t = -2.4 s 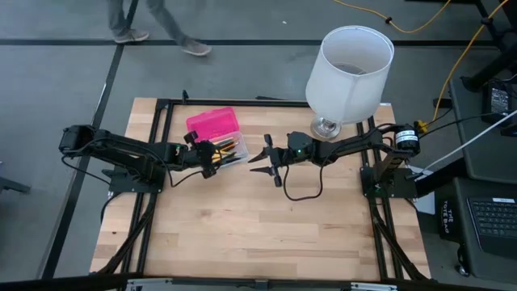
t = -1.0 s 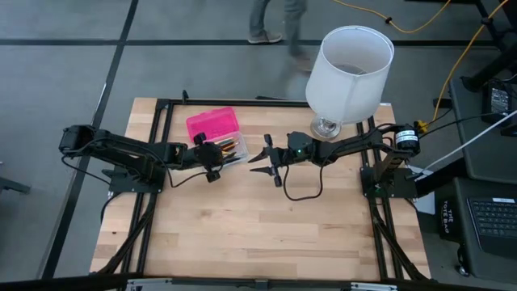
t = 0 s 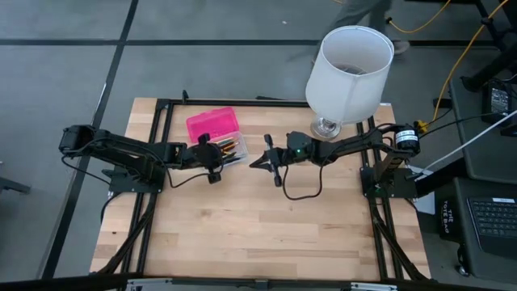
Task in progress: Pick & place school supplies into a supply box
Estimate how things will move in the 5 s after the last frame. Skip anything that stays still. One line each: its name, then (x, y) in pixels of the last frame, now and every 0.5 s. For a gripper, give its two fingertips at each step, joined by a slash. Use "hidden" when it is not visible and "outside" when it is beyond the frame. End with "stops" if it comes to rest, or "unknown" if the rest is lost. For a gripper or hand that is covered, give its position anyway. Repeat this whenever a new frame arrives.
robot's left gripper: (226, 156)/(227, 158) (227, 155)/(228, 157) (227, 155)/(228, 157) (227, 155)/(228, 157) (227, 155)/(228, 157) (225, 146)/(225, 148) (216, 128)/(217, 130) (214, 127)/(216, 129) (209, 129)/(210, 131) (204, 129)/(206, 131) (194, 125)/(196, 126)
robot's right gripper: (250, 167)/(250, 166) (250, 168)/(250, 166) (250, 168)/(250, 167) (250, 168)/(250, 167) (250, 167)/(250, 167) (252, 153)/(252, 152) (251, 140)/(251, 139) (240, 139)/(240, 139) stops

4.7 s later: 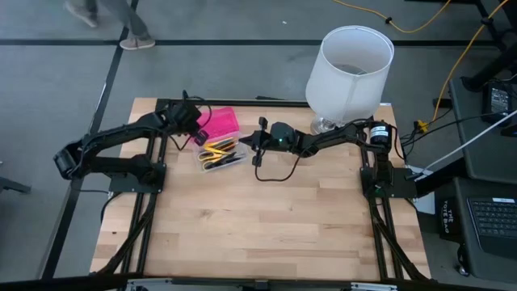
robot's left gripper: (199, 126)/(200, 127) (193, 121)/(194, 122) (194, 119)/(196, 121) (189, 115)/(193, 119) (189, 115)/(193, 119) (192, 115)/(196, 119) (192, 117)/(195, 122) stops

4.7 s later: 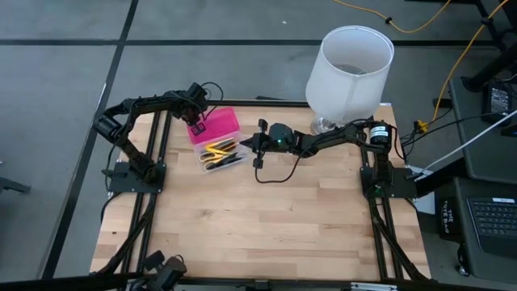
clear supply box with pink lid: (217, 141) (218, 140) (219, 140) (220, 140) (222, 142) (224, 145) (227, 147) (228, 152) (230, 157) stops
robot's left gripper: (193, 119)/(194, 121) (192, 118)/(192, 118) (199, 115)/(199, 115) (202, 110)/(202, 110) (206, 110)/(206, 110) (207, 113)/(207, 113) (212, 118)/(212, 118) (215, 122)/(215, 122) (217, 125)/(217, 125) stops
robot's right gripper: (241, 143)/(241, 143) (241, 143)/(241, 143) (242, 142)/(242, 141) (244, 137)/(244, 137) (247, 140)/(248, 140) (255, 133)/(255, 132) (254, 129)/(254, 129) (251, 135)/(251, 134) (251, 136)/(251, 136) (251, 137)/(251, 136) (250, 140)/(250, 140)

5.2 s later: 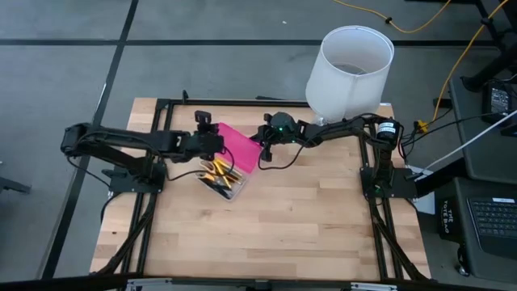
clear supply box with pink lid: (229, 161) (221, 172) (220, 175) stops
robot's left gripper: (218, 124)/(218, 129) (212, 125)/(213, 129) (210, 123)/(211, 127) (211, 127)/(212, 131) (221, 134)/(221, 138) (229, 140)/(228, 144) (240, 142)/(239, 144) (238, 141)/(236, 144) (237, 144)/(235, 148) stops
robot's right gripper: (249, 140)/(249, 140) (246, 153)/(246, 153) (239, 156)/(239, 156) (239, 158)/(239, 157) (245, 143)/(245, 143) (258, 128)/(258, 128) (257, 133)/(257, 132) stops

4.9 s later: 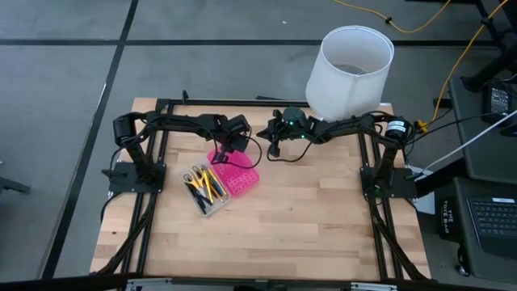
clear supply box with pink lid: (220, 178) (218, 179) (227, 179) (233, 177) (237, 175) (241, 173) (245, 173) (248, 174) (248, 176) (249, 179) (250, 181)
robot's left gripper: (237, 144)/(235, 147) (235, 146)/(234, 149) (234, 147)/(234, 147) (234, 138)/(234, 138) (237, 136)/(237, 136) (237, 136)/(237, 136) (238, 138)/(238, 138) (239, 141)/(239, 142) (240, 143)/(240, 143) (241, 147)/(241, 147) (243, 149)/(243, 149)
robot's right gripper: (257, 135)/(257, 135) (257, 135)/(257, 135) (257, 135)/(257, 135) (257, 135)/(257, 135) (258, 133)/(258, 133) (266, 135)/(266, 134) (265, 141)/(265, 141) (265, 150)/(265, 150) (262, 156)/(262, 155) (261, 156)/(261, 156) (261, 163)/(261, 162)

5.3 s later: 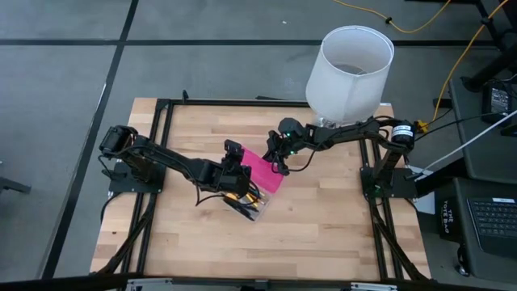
clear supply box with pink lid: (249, 182) (250, 186) (250, 187) (250, 185) (245, 192) stops
robot's left gripper: (243, 150)/(243, 150) (245, 153)/(245, 154) (245, 153)/(245, 155) (245, 149)/(244, 154) (237, 152)/(237, 158) (226, 150)/(226, 156) (217, 157)/(217, 164) (204, 163)/(204, 169) (202, 162)/(202, 168) (202, 148)/(203, 154) (201, 139)/(203, 145)
robot's right gripper: (260, 162)/(260, 162) (259, 163)/(259, 163) (259, 165)/(259, 165) (259, 165)/(259, 165) (254, 173)/(254, 173) (243, 185)/(243, 184) (252, 165)/(252, 165) (258, 164)/(258, 163) (274, 152)/(274, 152) (305, 153)/(305, 153) (316, 156)/(316, 156)

